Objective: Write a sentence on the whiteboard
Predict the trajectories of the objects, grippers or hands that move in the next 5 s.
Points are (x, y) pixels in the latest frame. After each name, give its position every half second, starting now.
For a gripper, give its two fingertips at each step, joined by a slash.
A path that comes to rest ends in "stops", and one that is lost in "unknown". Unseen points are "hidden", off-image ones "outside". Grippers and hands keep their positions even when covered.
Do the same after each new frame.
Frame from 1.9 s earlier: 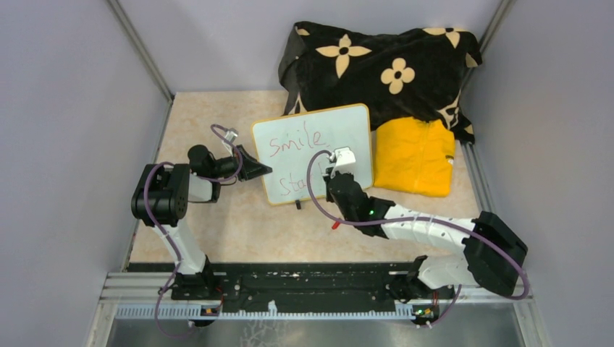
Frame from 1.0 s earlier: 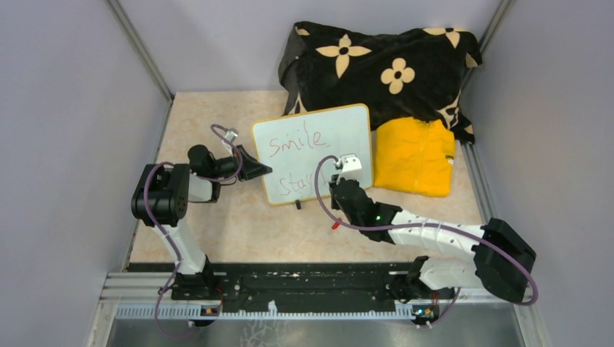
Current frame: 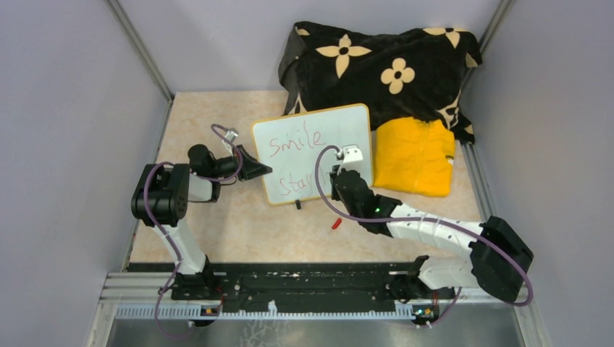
robot's right gripper: (333, 177)/(335, 177) (329, 179)/(332, 178) (332, 179)/(334, 178) (339, 179)/(342, 178) (339, 176)/(342, 176) (339, 177)/(341, 177) (340, 184)/(342, 183) (342, 180)/(345, 180) (343, 175)/(346, 175) (344, 176)/(346, 176) (345, 183)/(348, 183)

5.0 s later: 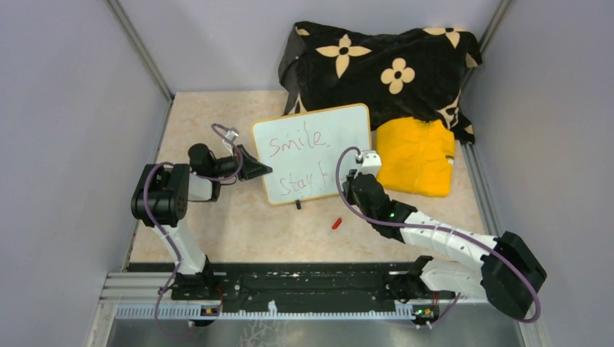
robot's right gripper: (345, 183)/(348, 183) (344, 181)/(347, 181) (345, 177)/(347, 176) (346, 172)/(349, 172) (351, 172)/(353, 172) (353, 180)/(356, 180) (357, 166)/(359, 166) (358, 155)/(361, 155) (359, 155)/(362, 155) (361, 164)/(364, 164) (364, 174)/(366, 174)

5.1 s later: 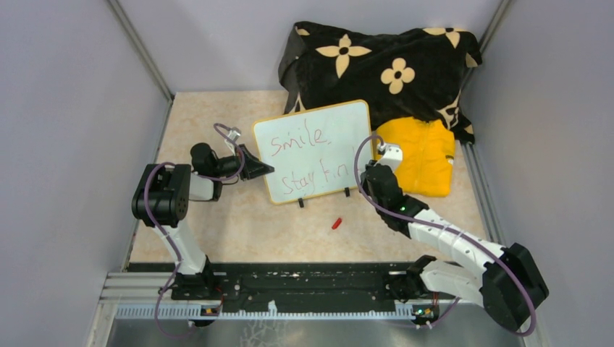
white marker pen: hidden hidden hidden hidden hidden hidden hidden hidden (351, 170) (342, 169) (338, 169)
robot's right gripper: (364, 174)/(366, 175) (363, 173)/(366, 174) (361, 170)/(364, 170) (358, 171)/(360, 171) (358, 176)/(361, 176) (362, 177)/(365, 178) (364, 173)/(366, 173) (364, 169)/(367, 169) (348, 168)/(351, 168) (339, 168)/(342, 167) (336, 167)/(339, 167)

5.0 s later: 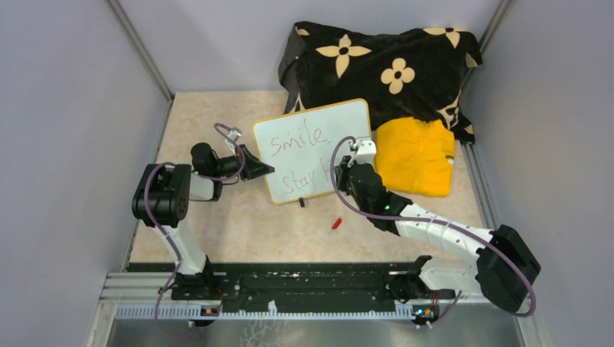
white marker pen: (338, 169) (339, 167) (339, 167) (342, 164) (352, 162) (368, 177) (366, 180) (366, 178) (371, 176) stops
robot's right gripper: (336, 167)/(339, 166) (338, 166)/(340, 166) (338, 167)/(341, 167) (339, 168)/(342, 168) (353, 158)/(356, 158) (369, 176)/(372, 176) (366, 180)/(369, 180) (367, 178)/(369, 178) (371, 175)/(373, 176) stops

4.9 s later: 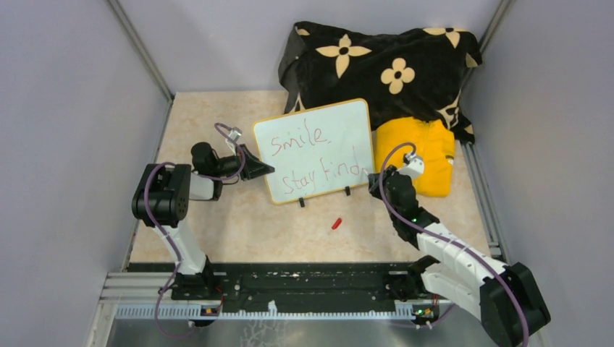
white marker pen: (371, 176) (372, 179) (368, 176) (365, 175) (365, 175) (385, 173) (404, 173) (408, 175) stops
robot's left gripper: (274, 168)/(274, 169) (274, 168)/(274, 169) (272, 168)/(276, 175) (252, 161)/(265, 166) (208, 152)/(231, 148) (283, 183)/(304, 196) (322, 204)/(341, 222) (333, 219)/(347, 232) (333, 217)/(344, 227) (334, 219)/(341, 224) (336, 221)/(339, 224)
robot's right gripper: (371, 175)/(374, 176) (374, 176)/(376, 177) (368, 171)/(371, 171) (362, 172)/(365, 173) (362, 174)/(365, 174) (386, 170)/(389, 171) (406, 173)/(408, 173) stops

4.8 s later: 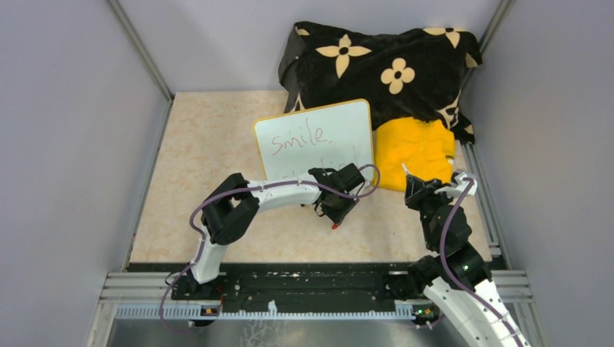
white marker pen: (409, 175) (409, 175) (407, 170) (386, 141) (354, 138) (323, 164) (295, 182) (286, 183) (275, 184) (272, 184) (272, 179)
red marker cap: (337, 223) (335, 224) (329, 195) (295, 138) (265, 116) (252, 123) (242, 131) (242, 140) (243, 142) stops
robot's left gripper: (335, 220)/(340, 224) (338, 223)/(338, 223) (333, 200)/(333, 200) (286, 123)/(286, 123) (250, 94)/(250, 94) (244, 114)/(244, 114) (239, 128)/(239, 128) (241, 140)/(241, 140) stops
robot's right gripper: (410, 175)/(412, 176) (410, 175)/(412, 176) (409, 172)/(411, 173) (394, 137)/(397, 137) (328, 126)/(331, 125) (316, 174)/(319, 172) (292, 183)/(295, 181) (285, 183)/(288, 180) (275, 185)/(278, 182) (271, 184)/(274, 181) (272, 180)/(275, 177)

